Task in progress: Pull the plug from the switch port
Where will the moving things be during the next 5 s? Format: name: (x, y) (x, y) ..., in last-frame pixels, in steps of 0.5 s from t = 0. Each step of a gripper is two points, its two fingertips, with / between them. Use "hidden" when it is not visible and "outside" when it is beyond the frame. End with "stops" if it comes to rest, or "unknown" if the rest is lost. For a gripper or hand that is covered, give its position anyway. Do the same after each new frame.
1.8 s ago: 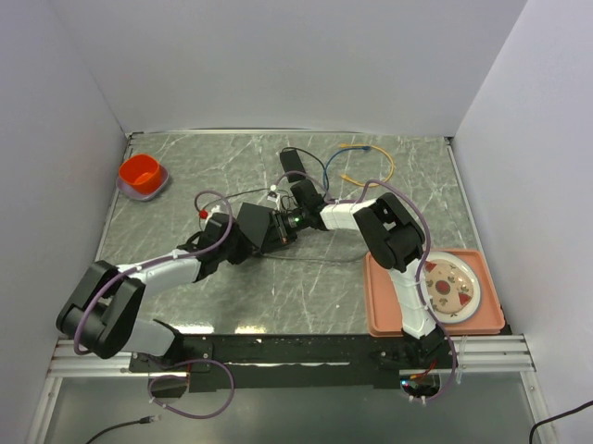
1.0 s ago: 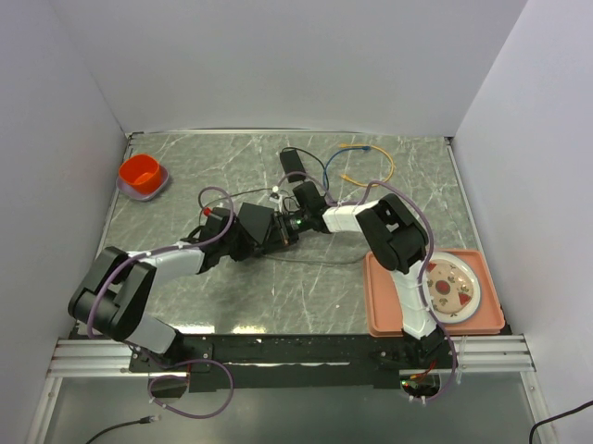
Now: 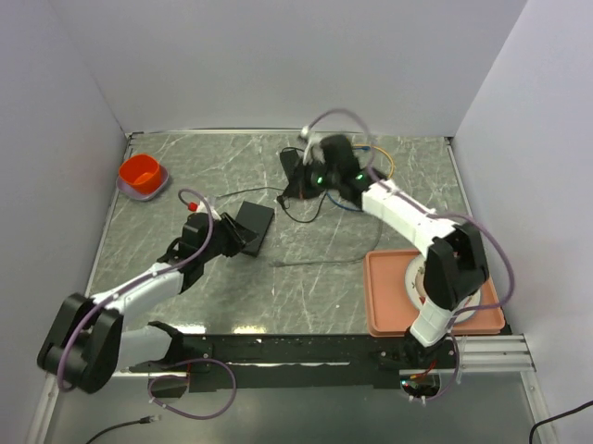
grey ethernet cable: (345, 252) (345, 252) (345, 252) (346, 248) (357, 234) (379, 191) (376, 187) (363, 192) (358, 191) stops
robot's left gripper: (255, 238)/(259, 234) (255, 241)/(261, 237) (252, 254)/(258, 251) (250, 254)/(257, 251) (250, 259)/(256, 255) (248, 262)/(254, 258) (242, 255)/(249, 251) (228, 263)/(250, 249) (205, 227)/(225, 205) (209, 231)/(216, 219) (226, 222)/(226, 222)
robot's right gripper: (284, 194)/(284, 194) (298, 220)/(310, 218) (304, 266)/(315, 258) (302, 256)/(307, 251) (309, 238)/(309, 238) (364, 104)/(364, 104) (382, 139)/(382, 139) (335, 143)/(358, 151) (274, 180)/(291, 180) (280, 221)/(280, 221) (277, 233)/(277, 233)

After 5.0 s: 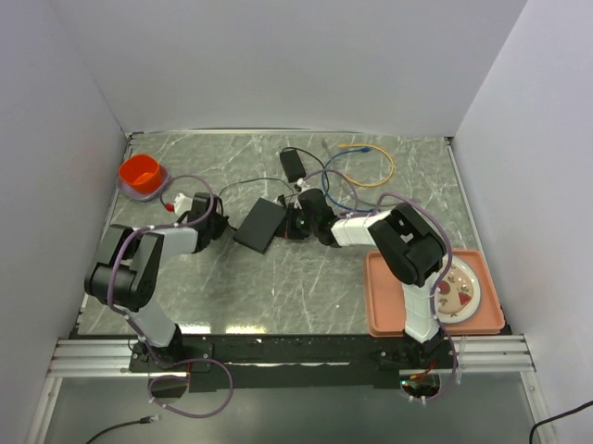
black network switch: (260, 225) (266, 236) (267, 239) (267, 240) (267, 240) (267, 239) (265, 237) (261, 237) (253, 239) stops
thin black power cord: (246, 189) (257, 201) (252, 208) (250, 209) (249, 209) (250, 208) (254, 203) (256, 198) (249, 196) stops
robot's left gripper: (226, 222)/(226, 222) (246, 249)/(246, 249) (223, 260)/(241, 240) (223, 268)/(238, 254) (225, 269)/(239, 257) (232, 260)/(244, 249) (244, 266)/(250, 260) (234, 249)/(240, 242) (223, 235)/(236, 217) (225, 264)/(232, 253) (234, 269)/(234, 268)
robot's right gripper: (277, 233)/(277, 233) (286, 232)/(286, 232) (297, 221)/(297, 221) (262, 237)/(272, 236) (258, 239)/(264, 240) (284, 227)/(291, 227) (295, 241)/(296, 241) (278, 249)/(278, 249) (271, 255)/(279, 252) (264, 195)/(272, 195) (264, 206)/(266, 206)

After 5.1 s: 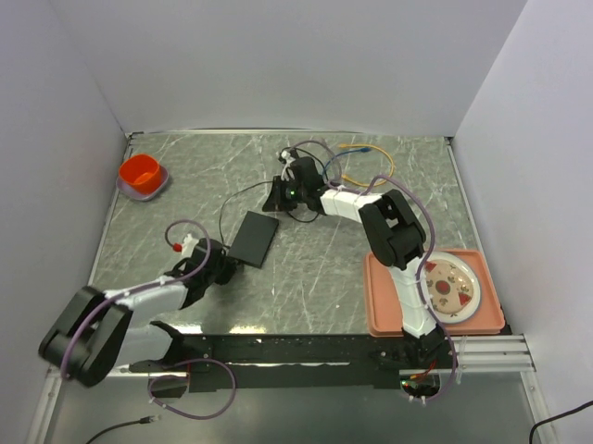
black network switch: (254, 239) (257, 231) (257, 231) (257, 233) (265, 234) (270, 235) (272, 237) (274, 239) stops
thin black power cord: (246, 195) (247, 192) (247, 191) (247, 191) (255, 186) (262, 183) (269, 182) (275, 180) (275, 180) (281, 180) (288, 182)
robot's left gripper: (239, 264)/(240, 263) (243, 256)/(243, 255) (238, 262)/(239, 260) (240, 263)/(241, 261) (242, 257)/(245, 253) (230, 226)/(234, 221) (244, 226)/(248, 220) (238, 239)/(238, 238) (248, 253)/(248, 253) (256, 243)/(256, 243) (259, 242)/(259, 242)
robot's right gripper: (263, 209)/(264, 209) (266, 226)/(267, 225) (269, 191)/(270, 191) (270, 209)/(271, 209) (289, 223)/(290, 223) (282, 245)/(283, 244) (277, 278)/(279, 277) (292, 228)/(293, 228) (290, 227)/(290, 227) (293, 226)/(293, 226) (304, 223)/(304, 223)

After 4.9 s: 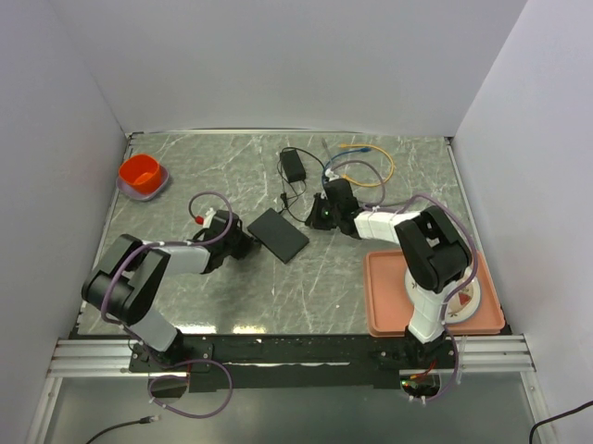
black network switch: (278, 235) (270, 235) (252, 241) (247, 244) stops
thin black power cord: (287, 181) (295, 190) (302, 200) (310, 209) (310, 209) (310, 209) (312, 213) (313, 219) stops
robot's left gripper: (258, 243)/(258, 243) (251, 244)/(251, 243) (232, 245)/(232, 244) (217, 220)/(227, 208) (239, 242)/(248, 233) (254, 238)/(260, 230) (261, 238)/(265, 231) (259, 242)/(264, 235) (258, 244)/(261, 240) (253, 246)/(255, 244) (254, 247)/(255, 244)
robot's right gripper: (306, 223)/(306, 223) (287, 236)/(287, 236) (270, 250)/(270, 250) (265, 255)/(272, 253) (278, 233)/(286, 233) (275, 237)/(282, 237) (277, 230)/(285, 228) (280, 220)/(286, 213) (272, 226)/(274, 219) (266, 229)/(268, 223) (266, 229)/(267, 223)

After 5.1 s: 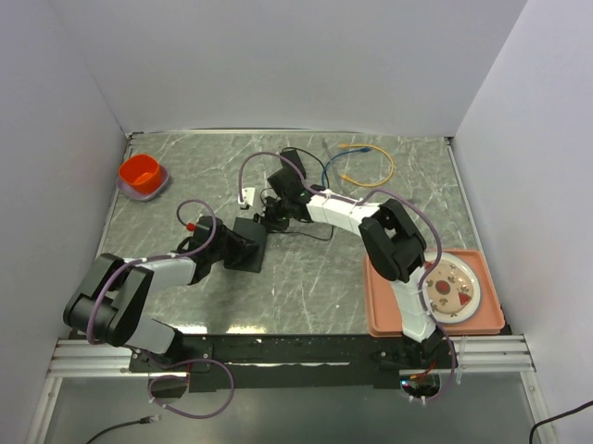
black network switch: (246, 244) (246, 244) (246, 244) (246, 244) (246, 244) (246, 244) (244, 243) (238, 242) (233, 244) stops
thin black power cord: (313, 220) (313, 220) (313, 220) (313, 220) (313, 220) (313, 220) (312, 223) (308, 232) (303, 238) stops
robot's left gripper: (254, 246)/(256, 244) (255, 246)/(256, 243) (255, 245)/(257, 243) (255, 245)/(257, 243) (255, 245)/(257, 243) (254, 245)/(255, 243) (245, 250)/(248, 247) (238, 250)/(242, 247) (229, 249)/(246, 232) (247, 239)/(247, 239) (253, 237)/(253, 237)
robot's right gripper: (266, 229)/(267, 223) (270, 237)/(270, 231) (268, 236)/(269, 230) (267, 234)/(268, 230) (268, 233)/(268, 232) (268, 234)/(268, 233) (266, 237)/(267, 236) (261, 243)/(262, 242) (256, 249)/(257, 248) stops

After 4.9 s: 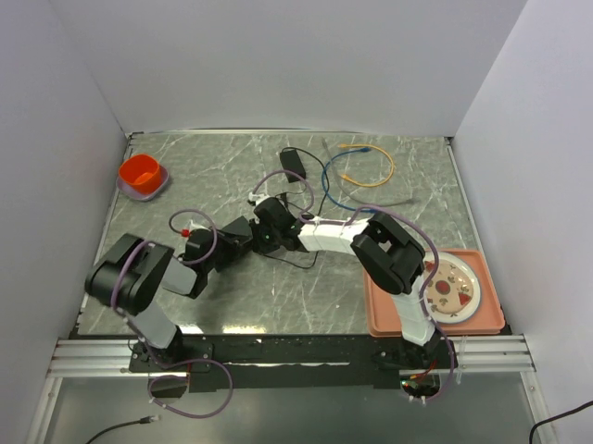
black network switch: (233, 242) (232, 242) (232, 243) (232, 246) (232, 252) (238, 254) (254, 250) (260, 249) (267, 247) (260, 249) (253, 252)
thin black power cord: (302, 239) (301, 240) (301, 242) (300, 244) (302, 244) (307, 243) (316, 237) stops
robot's left gripper: (252, 237)/(252, 237) (253, 231)/(253, 231) (254, 231)/(254, 231) (255, 232)/(255, 232) (243, 235)/(245, 232) (225, 241)/(246, 224) (230, 258)/(254, 248) (243, 255)/(264, 255) (254, 253)/(274, 256) (248, 252)/(268, 251) (236, 220)/(265, 211)
robot's right gripper: (256, 251)/(257, 250) (256, 251)/(257, 251) (257, 256)/(258, 256) (257, 261)/(258, 260) (258, 264)/(259, 264) (267, 261)/(268, 261) (283, 252)/(283, 251) stops

